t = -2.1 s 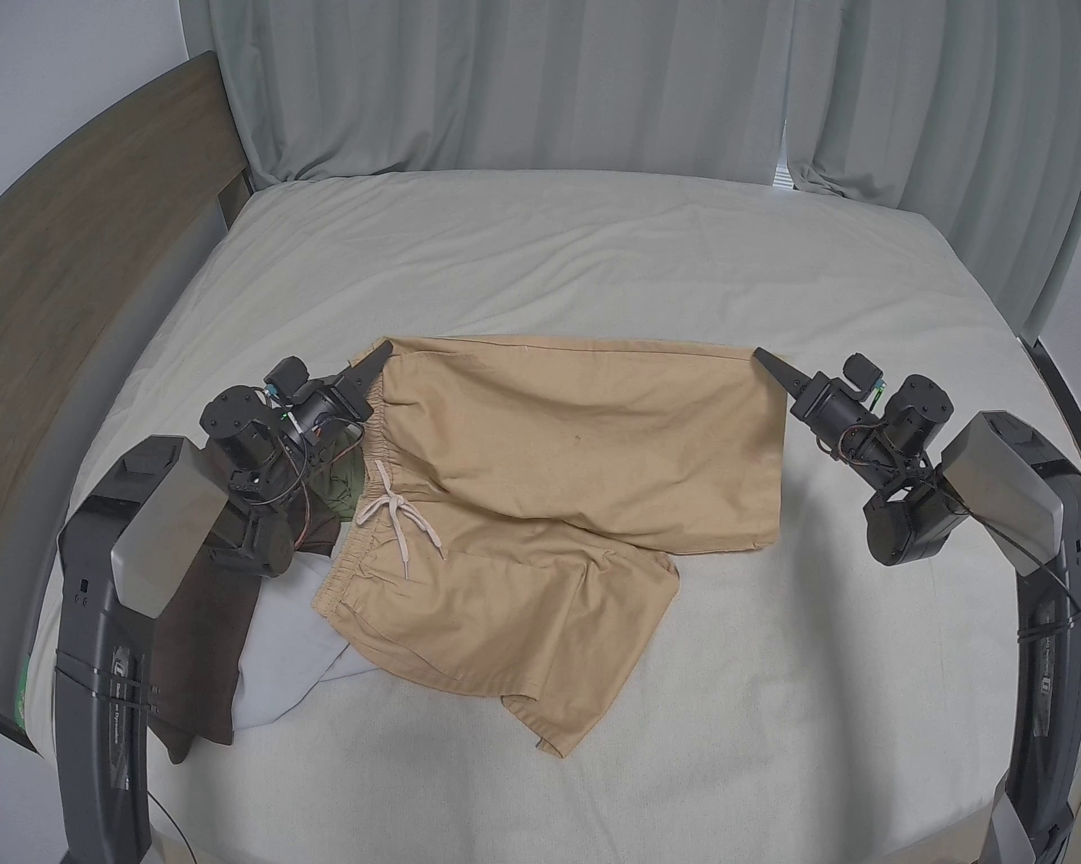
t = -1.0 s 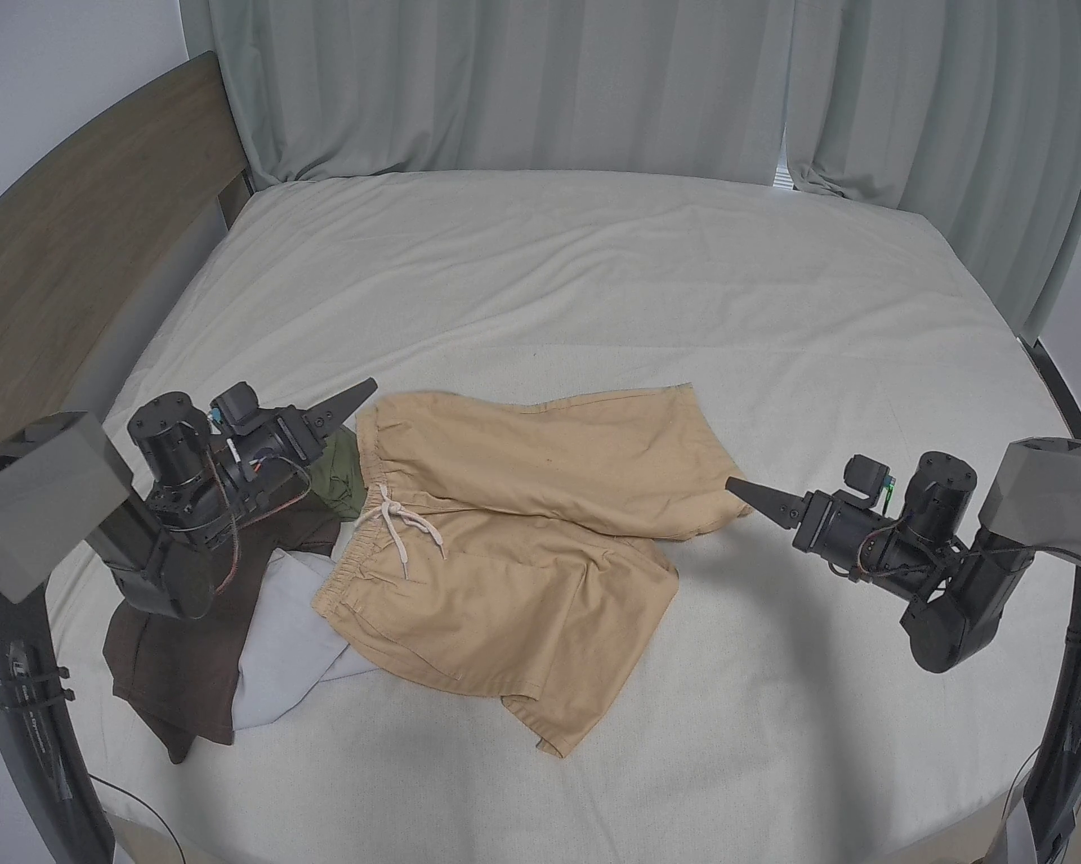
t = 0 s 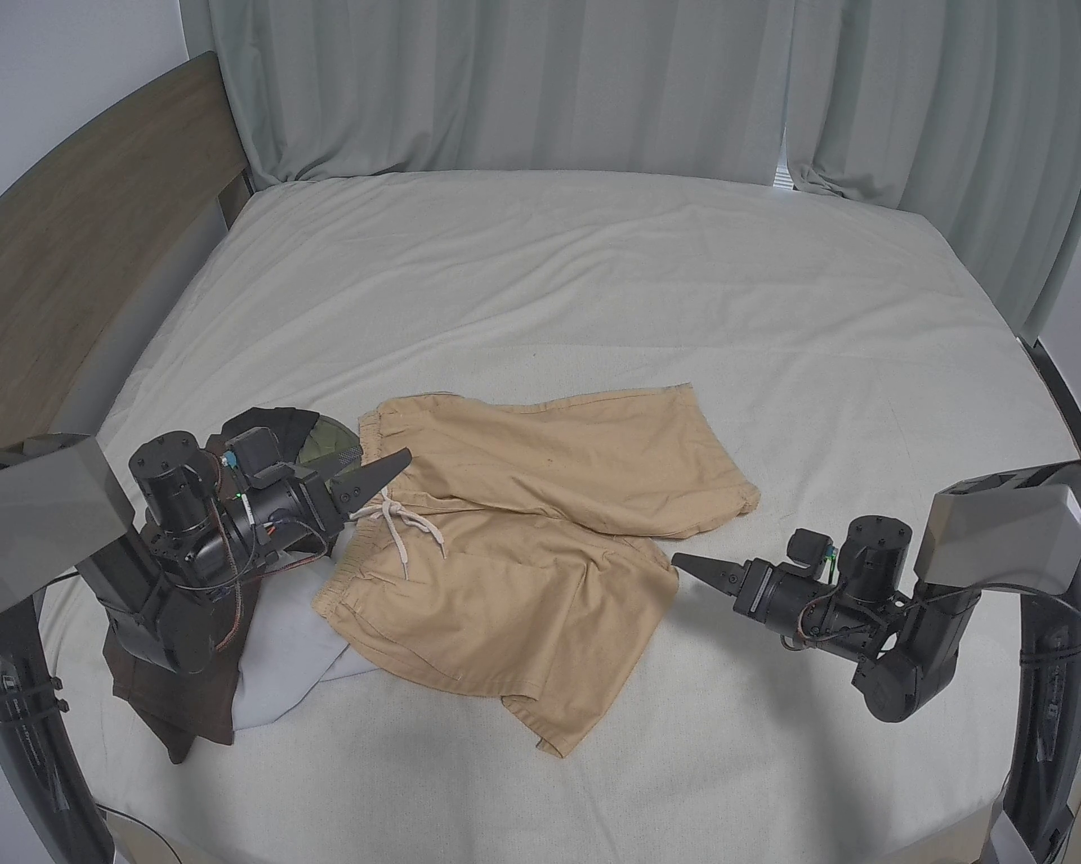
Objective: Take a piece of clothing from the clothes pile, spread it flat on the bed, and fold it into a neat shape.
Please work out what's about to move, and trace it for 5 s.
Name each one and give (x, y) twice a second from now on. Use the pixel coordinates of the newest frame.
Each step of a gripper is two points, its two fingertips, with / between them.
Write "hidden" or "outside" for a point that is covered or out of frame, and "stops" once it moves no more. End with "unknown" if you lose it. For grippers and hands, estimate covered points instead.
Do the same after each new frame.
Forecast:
robot's right gripper: (679, 554)/(715, 573) (664, 556)/(699, 578) (654, 562)/(689, 584) (622, 576)/(659, 598) (616, 550)/(649, 578) (629, 516)/(657, 549) (644, 568)/(683, 581) (615, 608)/(657, 616) (571, 610)/(614, 611) (547, 585)/(587, 587) (511, 615)/(553, 612)

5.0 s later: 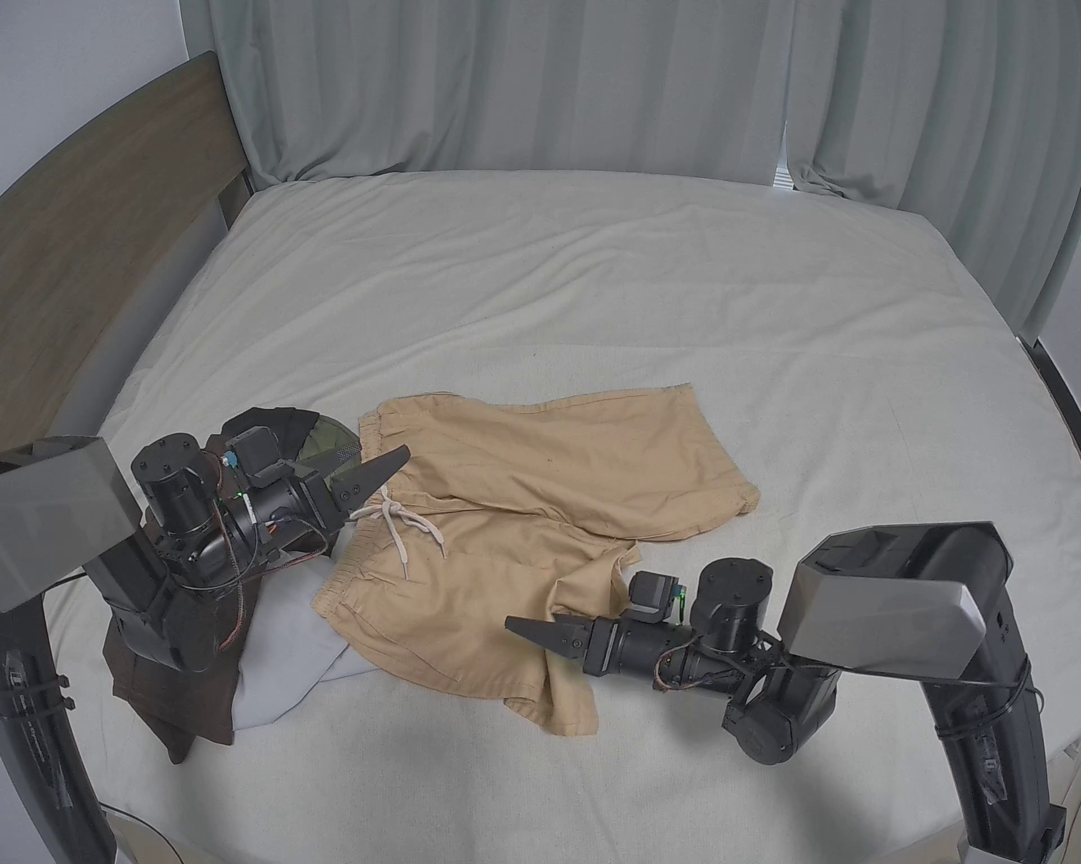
tan drawstring shorts: (519, 537) (520, 537) (522, 538) (522, 538) (522, 538) (522, 538) (524, 538) (529, 542) (544, 548) stops
robot's right gripper: (511, 615)/(553, 612) (515, 640)/(559, 636) (607, 624)/(654, 604) (646, 620)/(693, 592) (621, 644)/(664, 605) (606, 645)/(635, 616) (622, 637)/(625, 634) (679, 622)/(682, 620) (734, 575)/(737, 573) (744, 549)/(747, 547) (754, 542)/(757, 541)

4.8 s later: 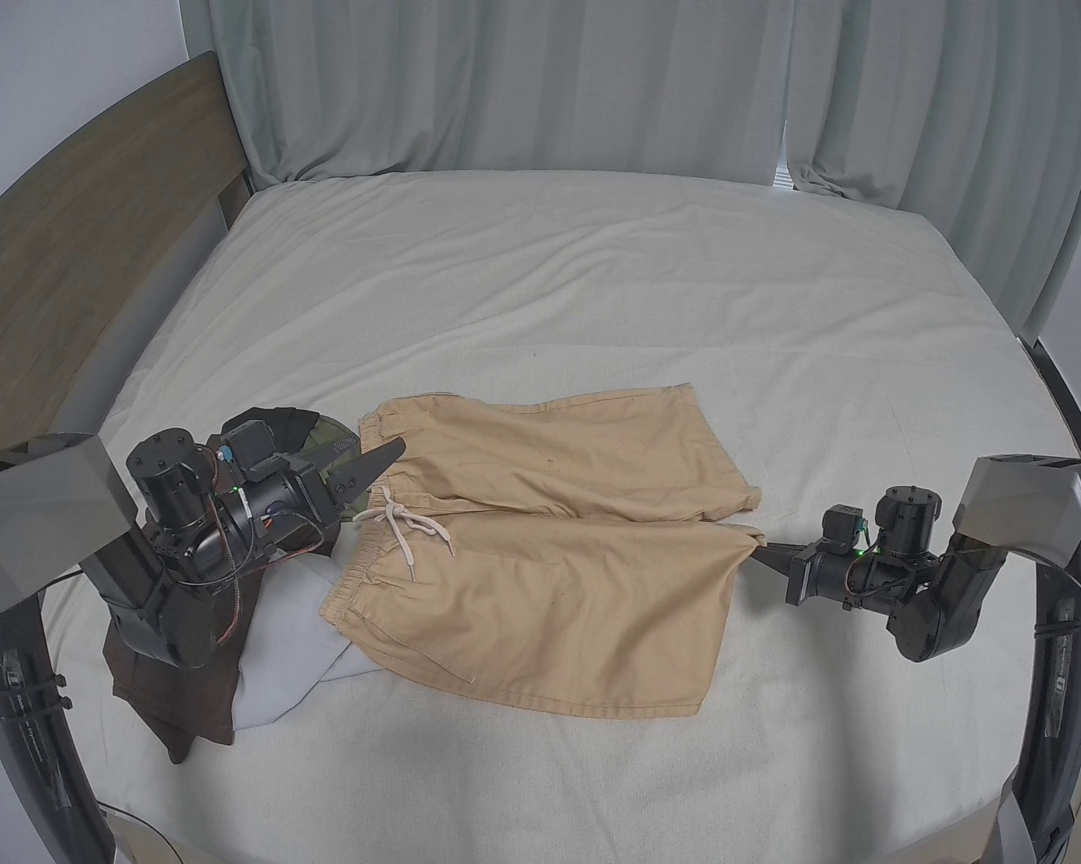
robot's right gripper: (754, 545)/(757, 543) (748, 513)/(751, 512) (728, 548)/(772, 525) (708, 603)/(750, 584) (689, 620)/(730, 608) (668, 596)/(710, 593) (664, 613)/(697, 611) (699, 614)/(720, 609) (736, 608)/(755, 600) (731, 652)/(756, 637) (699, 664)/(733, 648)

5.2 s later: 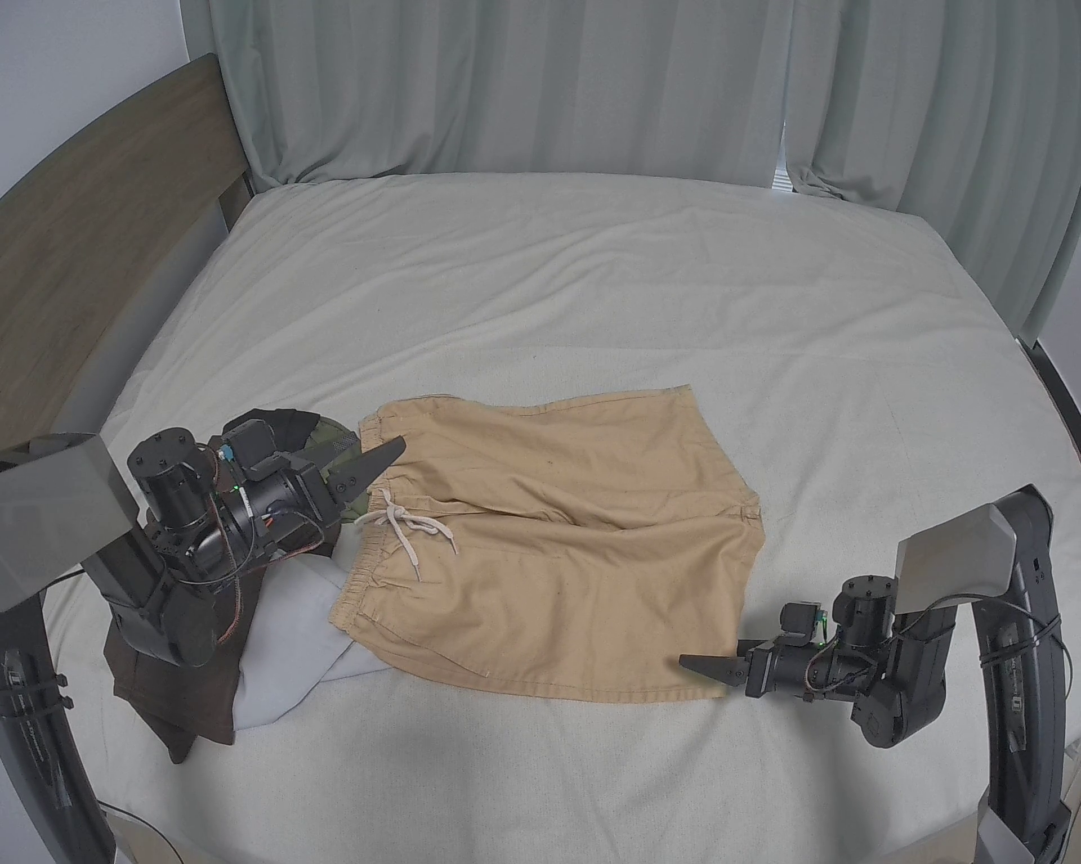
robot's left gripper: (353, 435)/(399, 443) (353, 433)/(399, 441) (355, 436)/(401, 443) (349, 450)/(394, 457) (339, 487)/(379, 492) (336, 531)/(375, 530) (326, 579)/(365, 572) (324, 597)/(363, 587) (333, 608)/(375, 599) (345, 606)/(374, 600) (357, 605)/(361, 604)
robot's right gripper: (682, 667)/(717, 654) (688, 669)/(719, 660) (740, 634)/(764, 628) (754, 613)/(778, 604) (735, 614)/(764, 594) (733, 616)/(761, 595) (732, 617)/(761, 595) (731, 619)/(760, 598) (730, 621)/(760, 597) (730, 622)/(760, 598) (726, 653)/(758, 627)

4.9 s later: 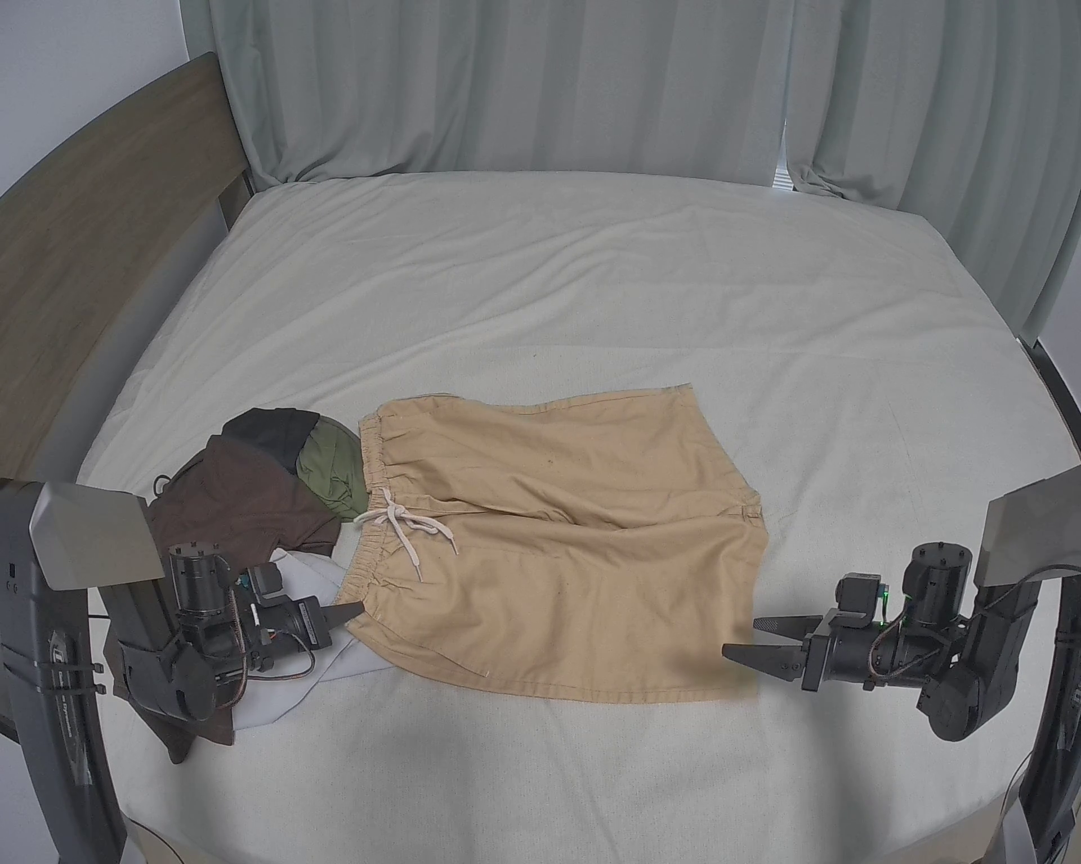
tan drawstring shorts: (554, 545) (554, 545) (554, 545) (555, 545) (556, 545) (557, 545) (558, 550) (560, 564) (561, 577) stops
robot's left gripper: (357, 605)/(361, 605) (358, 600)/(361, 600) (359, 605)/(362, 604) (359, 605)/(362, 605) (359, 604)/(363, 604) (360, 606)/(363, 606) (362, 602)/(366, 601) (357, 628)/(360, 628) (346, 680)/(350, 681) (335, 710)/(339, 711) (342, 705)/(345, 706)
robot's right gripper: (726, 644)/(758, 618) (731, 683)/(765, 658) (719, 691)/(757, 669) (698, 708)/(733, 690) (712, 692)/(744, 675) (725, 679)/(728, 678) (732, 684)/(734, 683) (752, 709)/(754, 707) (765, 727)/(767, 725) stops

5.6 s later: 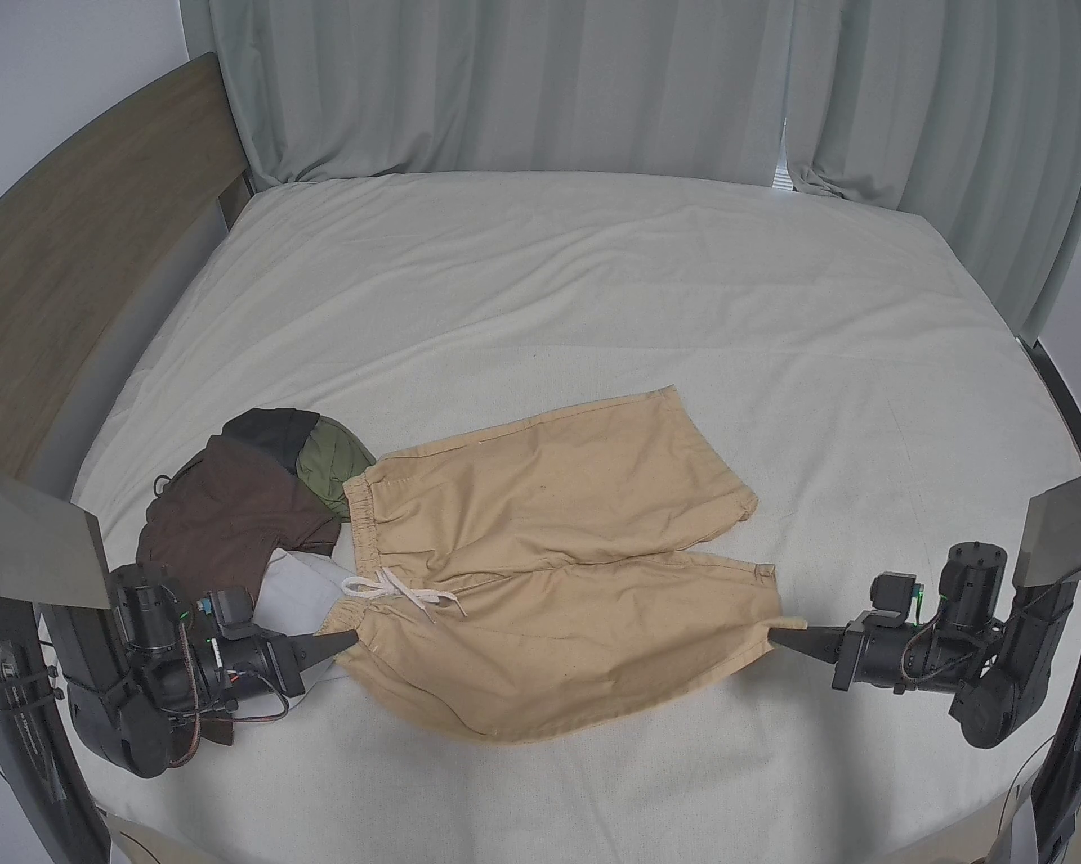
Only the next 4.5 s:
tan drawstring shorts: (556, 565) (556, 550) (557, 534) (558, 519) (558, 506) (556, 497) (557, 493) (558, 489) stops
robot's left gripper: (349, 633)/(353, 634) (352, 600)/(356, 600) (355, 580)/(358, 580) (347, 549)/(350, 547) (342, 529)/(346, 527) (334, 506)/(338, 504) (327, 485)/(330, 482) (338, 478)/(341, 475) stops
robot's right gripper: (773, 630)/(775, 629) (775, 597)/(776, 596) (776, 565)/(778, 564) (779, 505)/(780, 504) (771, 461)/(772, 460) (756, 418)/(758, 418) (733, 373)/(735, 373) (721, 368)/(723, 368) (713, 361)/(715, 362) (706, 364)/(708, 365)

